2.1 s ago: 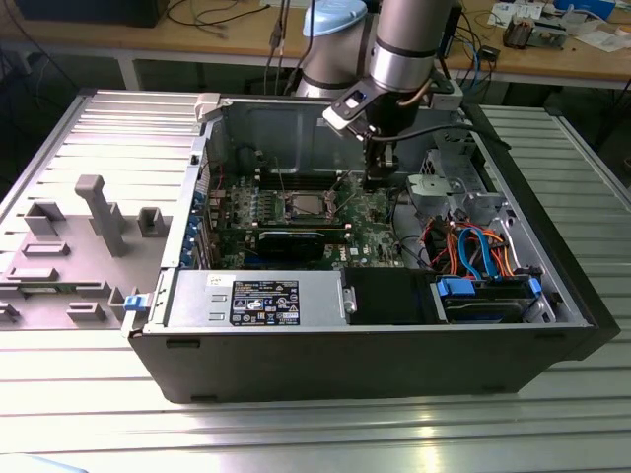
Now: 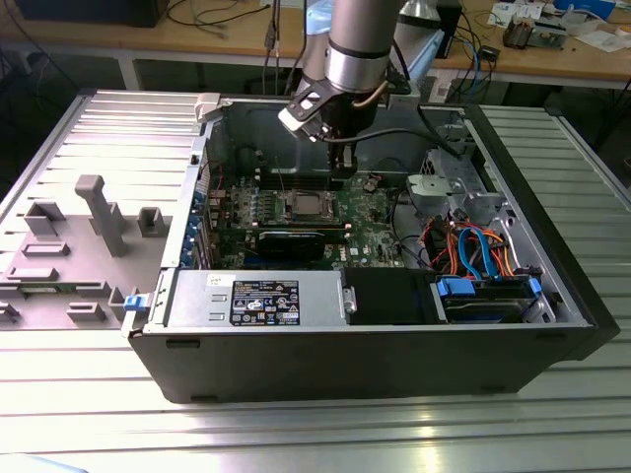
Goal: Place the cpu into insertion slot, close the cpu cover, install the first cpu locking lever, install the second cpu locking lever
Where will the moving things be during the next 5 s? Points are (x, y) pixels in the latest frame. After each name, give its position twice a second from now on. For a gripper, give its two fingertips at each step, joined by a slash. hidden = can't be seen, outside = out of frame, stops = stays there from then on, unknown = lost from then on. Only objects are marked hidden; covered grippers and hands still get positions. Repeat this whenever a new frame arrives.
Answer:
metal cpu locking lever: (328, 196) (320, 200) (313, 205) (311, 208) stops
gripper: (333, 189)/(333, 189) (320, 193)/(320, 192) (306, 197)/(306, 197) (305, 201)/(305, 201) (300, 206)/(300, 205) (299, 208)/(299, 208) (302, 207)/(302, 207) (309, 206)/(309, 206) (311, 201)/(311, 200) (311, 194)/(311, 194) (312, 191)/(312, 191)

